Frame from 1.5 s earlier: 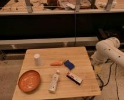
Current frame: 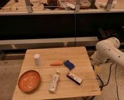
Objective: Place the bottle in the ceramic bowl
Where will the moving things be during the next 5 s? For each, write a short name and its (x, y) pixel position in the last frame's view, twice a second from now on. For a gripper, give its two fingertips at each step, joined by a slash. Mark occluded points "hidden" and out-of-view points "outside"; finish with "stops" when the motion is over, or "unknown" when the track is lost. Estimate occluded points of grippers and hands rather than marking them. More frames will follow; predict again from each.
robot's right gripper: (96, 72)/(92, 58) (91, 71)/(87, 57) (87, 71)/(82, 56) (84, 71)/(79, 56) (81, 71)/(75, 57) (78, 71)/(71, 57) (75, 71)/(67, 59) (73, 72)/(64, 60) (70, 72)/(60, 61) (68, 72)/(58, 62) (67, 73)/(56, 63)

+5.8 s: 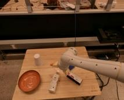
robot's right gripper: (65, 74)/(53, 66) (64, 74)/(52, 68) (62, 75)/(50, 70) (62, 76)/(49, 72) (62, 77)/(49, 74) (62, 78)/(49, 75) stops

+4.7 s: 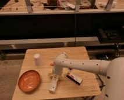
white plastic bottle: (54, 82) (54, 82) (54, 82) (54, 82) (54, 82) (53, 82) (52, 79) (49, 77) (47, 75) (43, 73) (42, 71)
robot's right gripper: (61, 78)/(48, 75) (61, 78)/(48, 75) (61, 78)/(48, 75) (61, 78)/(48, 75) (59, 78)/(50, 76) (57, 78)/(51, 76) (54, 75)/(50, 74) (51, 72)/(47, 72) (47, 71)/(44, 70) (43, 69)/(40, 69) (42, 67)/(38, 67)

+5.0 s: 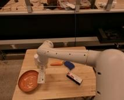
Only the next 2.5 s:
white plastic bottle: (42, 71) (40, 71) (39, 71) (37, 71) (37, 71) (35, 72)
robot's right gripper: (42, 67)/(38, 67) (40, 67)/(36, 67) (38, 67)/(35, 67) (37, 67)/(33, 67) (36, 67)/(32, 68) (37, 68)/(29, 69)

